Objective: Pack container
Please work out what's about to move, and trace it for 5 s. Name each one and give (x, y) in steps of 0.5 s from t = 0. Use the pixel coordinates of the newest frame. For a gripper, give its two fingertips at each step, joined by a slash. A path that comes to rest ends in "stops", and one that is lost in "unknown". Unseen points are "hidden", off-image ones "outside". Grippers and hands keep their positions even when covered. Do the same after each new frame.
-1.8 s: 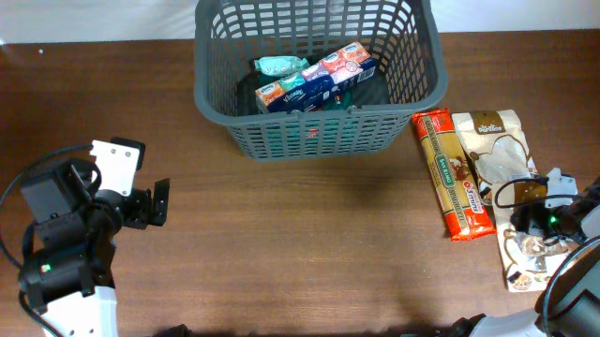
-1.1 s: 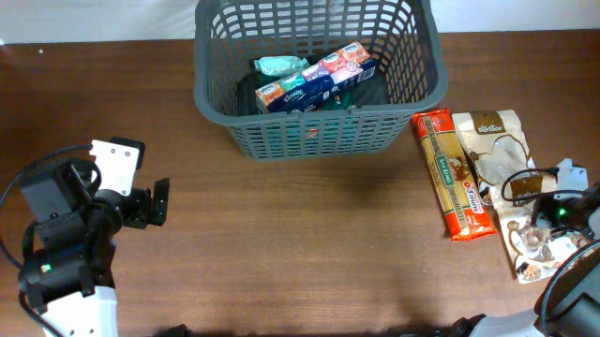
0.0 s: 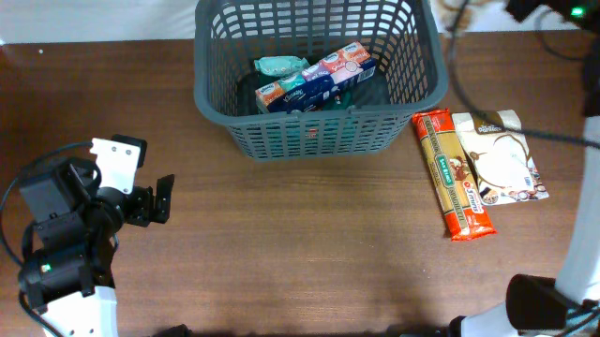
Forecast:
cream and brown pouch with window: (466, 2) (354, 60) (325, 99) stops
cream and brown pouch: (499, 156) (499, 156) (499, 156) (499, 156) (499, 156) (499, 156) (501, 154) (500, 143) (533, 52) (444, 42) (323, 56)
robot's right gripper: outside (354, 19)/(354, 19) (342, 43)/(363, 26) (499, 34)/(561, 31) (512, 141)/(561, 150) (489, 170)/(532, 169) (490, 172)/(516, 169) (500, 162)/(500, 162) (540, 64)/(540, 64) outside (345, 59)/(356, 48)

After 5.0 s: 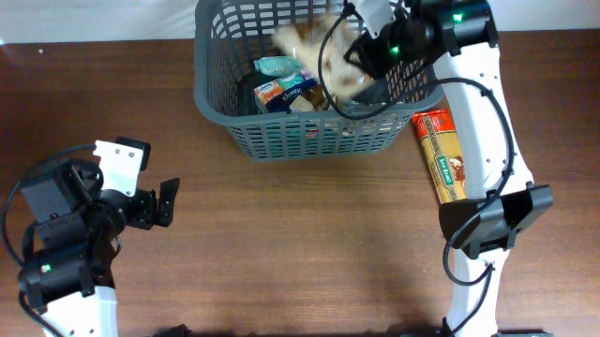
cream and brown pouch: (323, 56) (330, 65) (338, 73) (342, 79) stops
orange spaghetti packet: (453, 174) (453, 174) (453, 174) (453, 174) (453, 174) (453, 173) (456, 170) (460, 167) (485, 78) (446, 18) (341, 47)
robot's right gripper: (345, 59)/(356, 48) (385, 39)/(433, 11) (532, 99)/(584, 109) (472, 182)/(510, 188) (435, 180)/(470, 166) (428, 181)/(464, 166) (442, 175)/(468, 166) (455, 164)/(457, 164) (489, 57)/(492, 56) outside (334, 37)/(335, 35)

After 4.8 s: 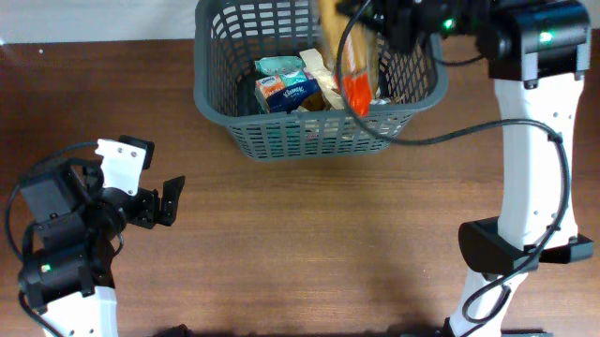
orange spaghetti packet: (347, 37) (336, 54) (331, 43) (323, 29) (311, 49) (300, 70) stops
robot's left gripper: (129, 164)/(181, 179) (130, 164)/(182, 180) (131, 165)/(182, 180) (131, 165)/(183, 180) (132, 167)/(183, 182) (132, 167)/(183, 182) (99, 163)/(160, 176) (21, 244)/(112, 231) (50, 302)/(133, 288) (50, 298)/(131, 287) (70, 283)/(141, 270)
robot's right gripper: (339, 4)/(340, 2) (329, 49)/(330, 47) (324, 34)/(325, 32) outside (321, 42)/(321, 41) (311, 61)/(330, 30) (383, 6)/outside (570, 39)/outside outside (546, 300)/outside (495, 303)/(566, 313)

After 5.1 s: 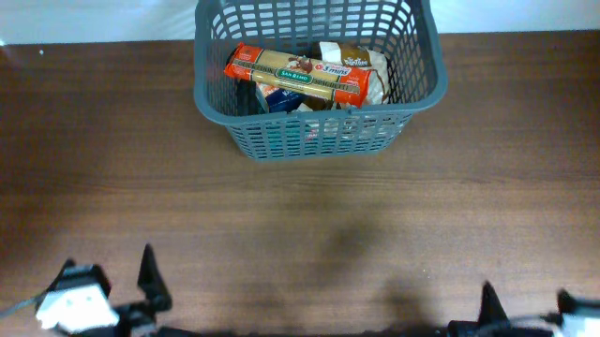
robot's left gripper: (76, 264)/(146, 251) (131, 226)/(181, 207) (135, 232)/(181, 211) (135, 233)/(181, 211) (134, 233)/(181, 211) (134, 233)/(181, 211) (134, 233)/(181, 211) (134, 233)/(181, 211) (134, 233)/(181, 211) (114, 235)/(157, 210) (133, 223)/(173, 203)
robot's right gripper: (490, 288)/(559, 295) (458, 237)/(511, 245) (446, 229)/(492, 241) (446, 229)/(491, 241) (464, 227)/(512, 246) (450, 219)/(499, 228) (435, 215)/(483, 217) stops

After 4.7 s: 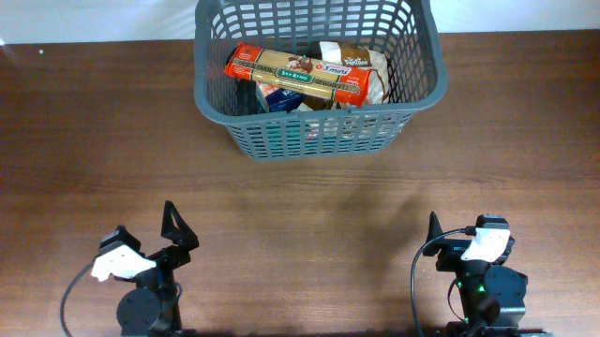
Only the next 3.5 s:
robot's left gripper: (125, 226)/(167, 204) (137, 221)/(177, 203) stops

